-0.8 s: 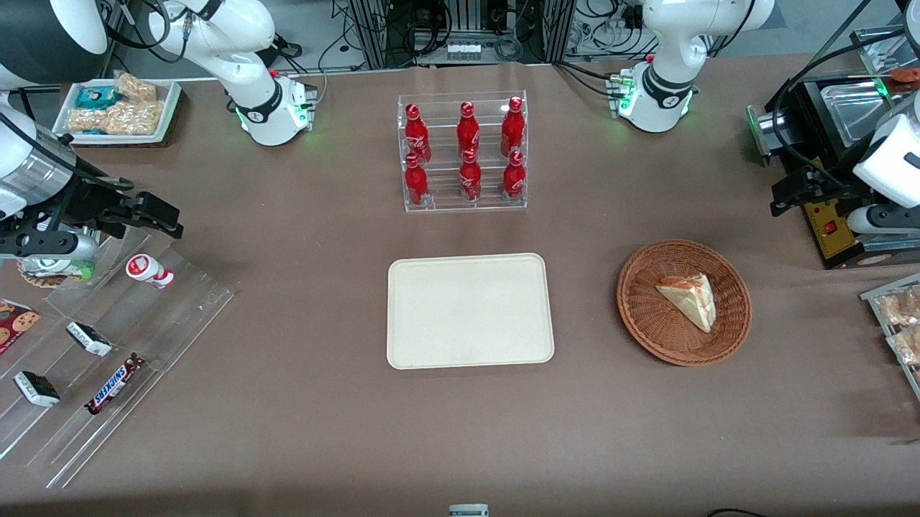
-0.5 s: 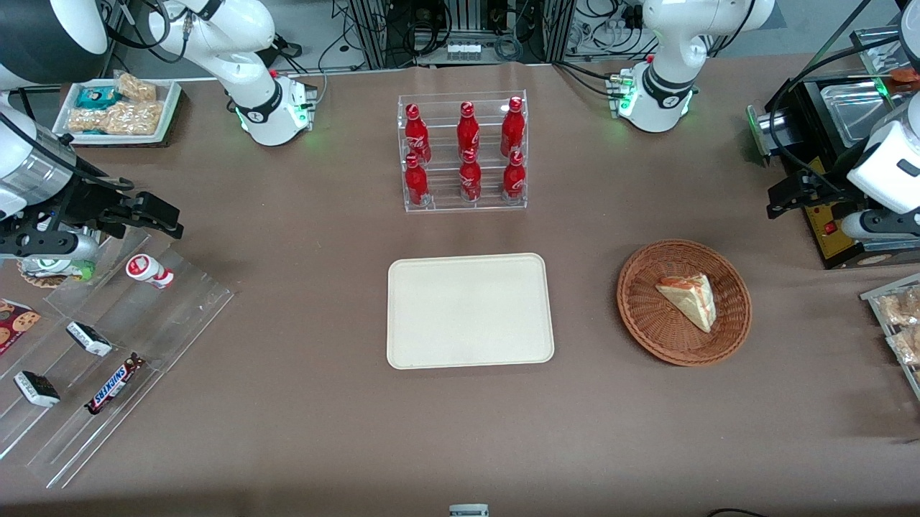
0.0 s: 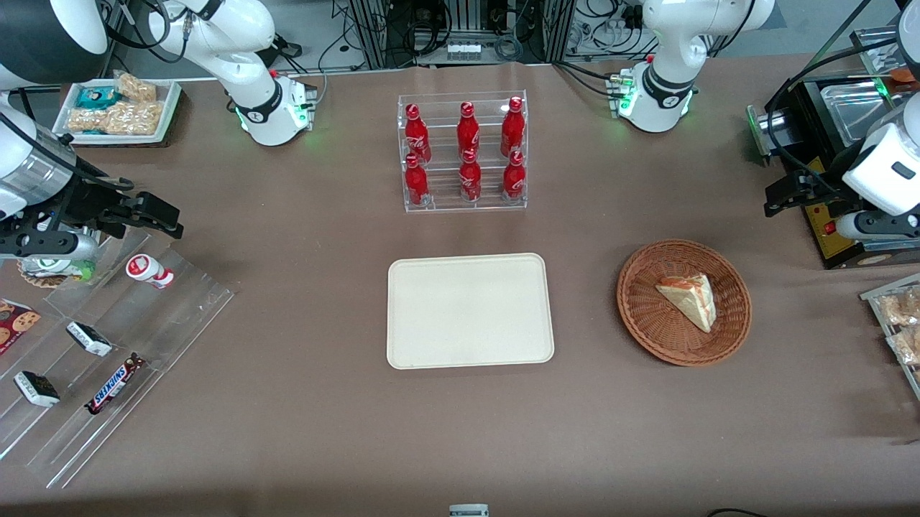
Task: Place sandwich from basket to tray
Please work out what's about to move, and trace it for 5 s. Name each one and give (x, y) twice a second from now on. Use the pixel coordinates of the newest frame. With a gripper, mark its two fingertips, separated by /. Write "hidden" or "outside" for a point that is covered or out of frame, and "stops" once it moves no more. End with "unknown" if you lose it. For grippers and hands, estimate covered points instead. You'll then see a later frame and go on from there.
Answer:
triangular sandwich: (690, 300) (690, 300) (690, 300) (690, 300) (690, 300) (673, 301) (603, 307) (532, 312) (481, 311) (466, 309) (466, 312)
gripper: (770, 211)/(828, 211) (739, 240)/(791, 240) (709, 271)/(753, 266) (705, 293)/(733, 268) (689, 307)/(708, 278) (686, 300)/(694, 288) (636, 300)/(641, 295) (531, 303)/(537, 302) (471, 293)/(477, 292) (465, 298)/(479, 297) (481, 291)/(525, 282)

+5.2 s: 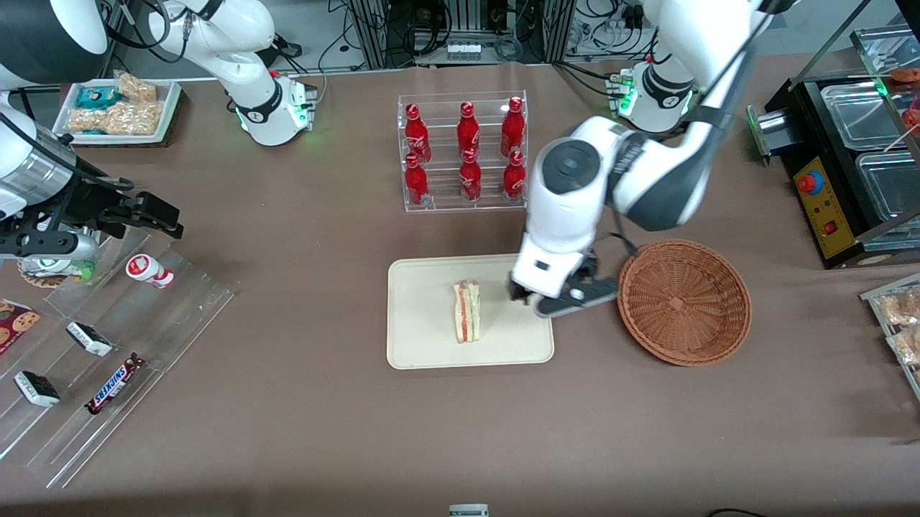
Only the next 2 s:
gripper: (526, 301)/(572, 287) (627, 298)/(674, 286) (694, 247)/(746, 240) (762, 209)/(822, 211) (785, 219)/(846, 221)

